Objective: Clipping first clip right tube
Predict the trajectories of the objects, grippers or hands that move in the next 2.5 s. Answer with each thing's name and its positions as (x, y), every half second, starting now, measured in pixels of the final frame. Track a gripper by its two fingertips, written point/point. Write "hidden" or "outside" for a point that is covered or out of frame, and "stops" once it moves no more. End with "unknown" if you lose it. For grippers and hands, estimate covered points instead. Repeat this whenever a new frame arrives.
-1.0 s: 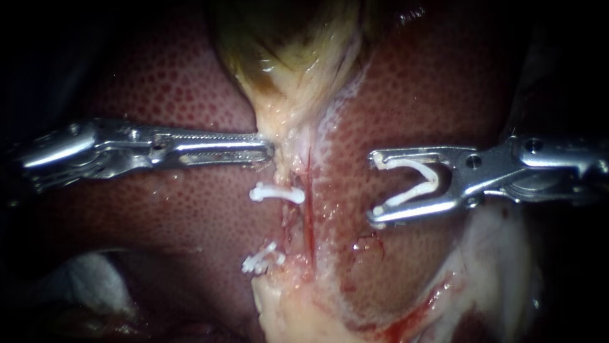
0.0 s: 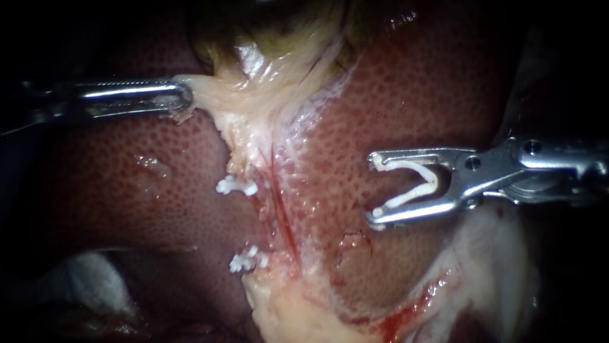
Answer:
white surgical clip: (407, 184) (371, 203) (323, 226) (302, 234) (292, 240) (290, 238)
left gripper: (191, 89)/(191, 100) (193, 90)/(193, 101) (195, 91)/(195, 103) (198, 93)/(198, 104) (200, 95)/(200, 106) (202, 96)/(202, 108)
right gripper: (371, 158)/(369, 221) (341, 180)/(337, 237) (300, 206)/(292, 253) (283, 216)/(273, 261) (271, 226)/(264, 265) (265, 234)/(264, 251)

